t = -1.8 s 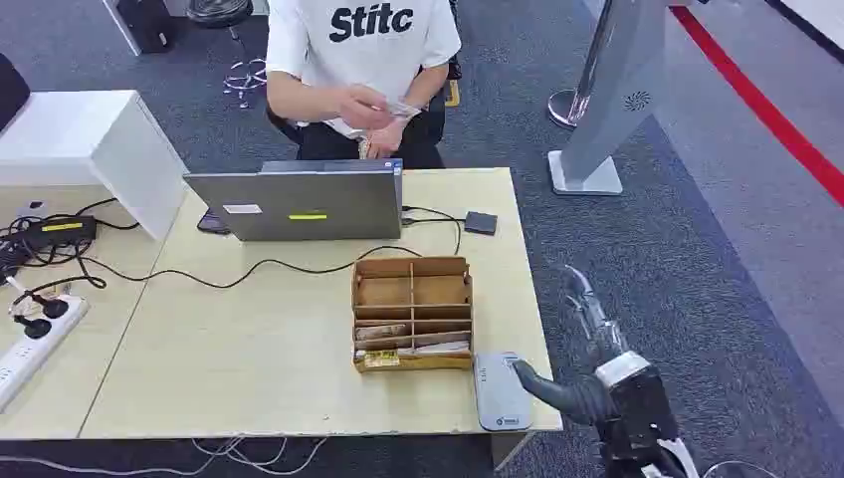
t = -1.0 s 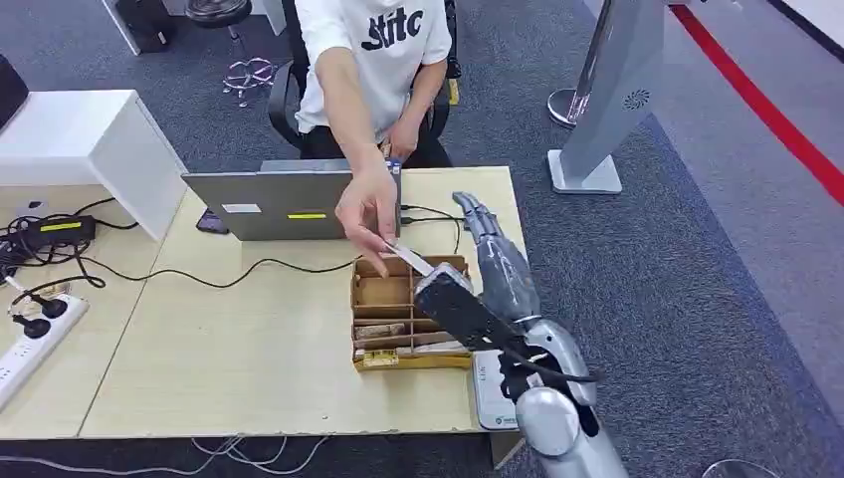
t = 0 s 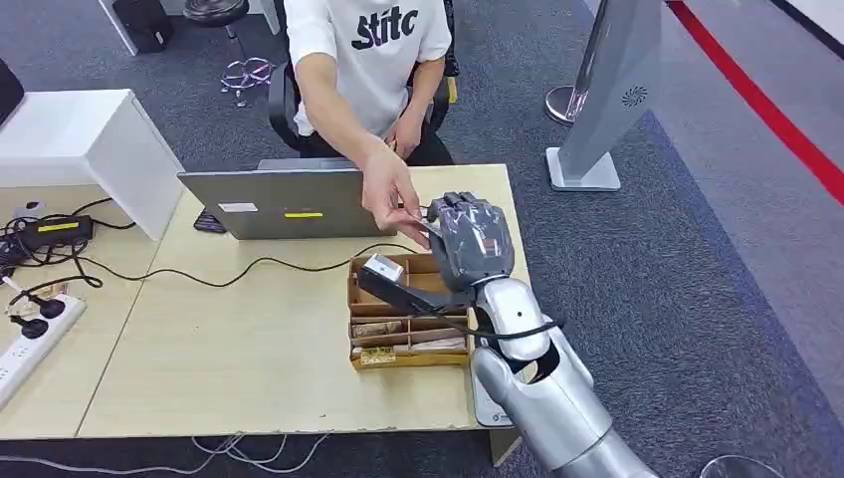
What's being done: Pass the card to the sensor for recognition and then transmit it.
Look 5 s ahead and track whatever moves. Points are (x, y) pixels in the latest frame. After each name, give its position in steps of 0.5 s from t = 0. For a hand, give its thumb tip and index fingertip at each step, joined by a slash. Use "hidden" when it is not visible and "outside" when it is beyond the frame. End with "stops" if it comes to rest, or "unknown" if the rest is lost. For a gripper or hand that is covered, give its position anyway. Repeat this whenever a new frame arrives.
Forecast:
white card: (431, 227) (430, 230) (514, 338) (536, 388) (543, 394) (546, 371) (500, 282) (437, 231) (415, 218) (361, 87) (345, 95)
robot hand: (435, 235)/(433, 211) (435, 239)/(430, 219) (512, 341)/(516, 325) (535, 392)/(540, 375) (541, 399)/(547, 383) (544, 376)/(550, 360) (499, 288)/(500, 270) (440, 239)/(439, 219) (419, 227)/(416, 206) (413, 246)/(421, 185) (401, 329)/(398, 246)
human hand on the left: (419, 215)/(423, 231) (303, 98)/(298, 115) (204, 201)/(187, 221) (196, 205)/(182, 225) (195, 207)/(182, 226) (196, 207)/(183, 226) (205, 156)/(190, 173) (330, 160)/(306, 181) (409, 200)/(400, 222) (352, 81)/(349, 95) (338, 92)/(338, 104)
human hand on the right: (388, 139)/(392, 158) (394, 141)/(397, 158) (369, 144)/(369, 160) (348, 146)/(352, 160) (345, 147)/(348, 160) (346, 147)/(349, 160) (347, 147)/(351, 160) (364, 143)/(366, 159) (381, 139)/(384, 157) (396, 141)/(397, 157) (371, 133)/(370, 149)

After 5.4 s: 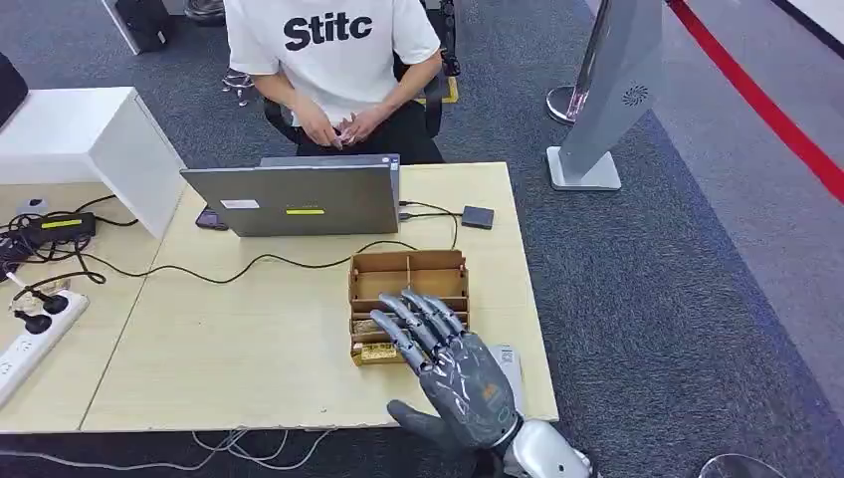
white card: (344, 136) (353, 124) (351, 120) (351, 118) (351, 118) (350, 118) (356, 127) (357, 133) stops
robot hand: (390, 407)/(373, 313) (392, 405)/(353, 335) (380, 372)/(340, 300) (378, 378)/(344, 304) (382, 378)/(348, 304) (384, 376)/(350, 302) (384, 379)/(350, 306) (377, 379)/(343, 306) (372, 373)/(343, 316) (368, 367)/(347, 329) (373, 354)/(365, 335)
human hand on the left: (338, 133)/(340, 147) (352, 129)/(351, 145) (356, 132)/(356, 144) (353, 129)/(353, 141) (355, 128)/(355, 141) (355, 131)/(353, 143) (298, 107)/(295, 141) (195, 198)/(182, 217) (195, 200)/(185, 219) (195, 203)/(189, 223) (196, 203)/(193, 221)
human hand on the right: (342, 125)/(340, 140) (355, 123)/(351, 139) (359, 123)/(356, 140) (356, 119)/(353, 136) (356, 119)/(353, 136) (355, 121)/(352, 136) (352, 121)/(350, 135) (357, 128)/(352, 141) (359, 131)/(352, 144) (361, 133)/(352, 147) (363, 137)/(353, 149)

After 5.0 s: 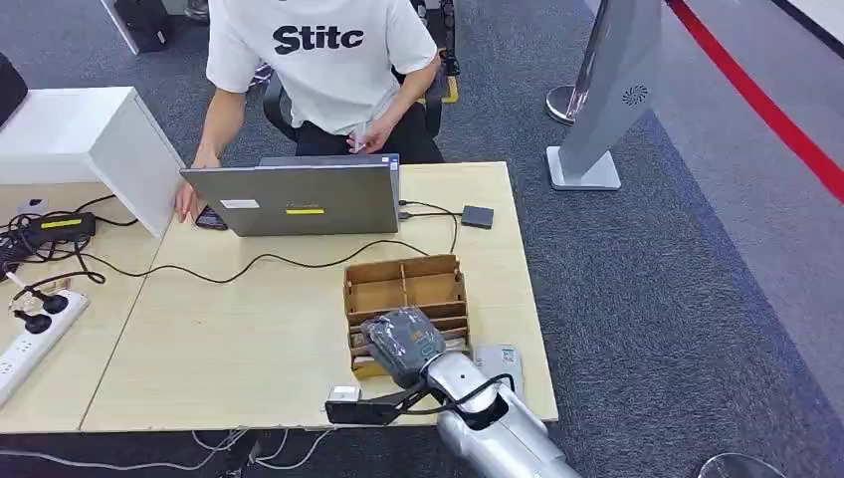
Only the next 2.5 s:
white card: (360, 139) (360, 140) (360, 138) (362, 137) (373, 135) (382, 133)
robot hand: (373, 354)/(365, 335) (381, 320)/(376, 298) (380, 309)/(374, 287) (381, 296)/(376, 275) (389, 276)/(387, 256) (394, 260)/(397, 240)
human hand on the left: (196, 203)/(193, 221) (196, 203)/(191, 221) (198, 204)/(192, 221) (215, 205)/(209, 222) (296, 209)/(294, 232) (361, 211)/(361, 240)
human hand on the right: (363, 137)/(353, 149) (363, 139)/(353, 149) (363, 136)/(353, 148) (365, 135)/(356, 148) (378, 135)/(368, 149) (388, 135)/(378, 149)

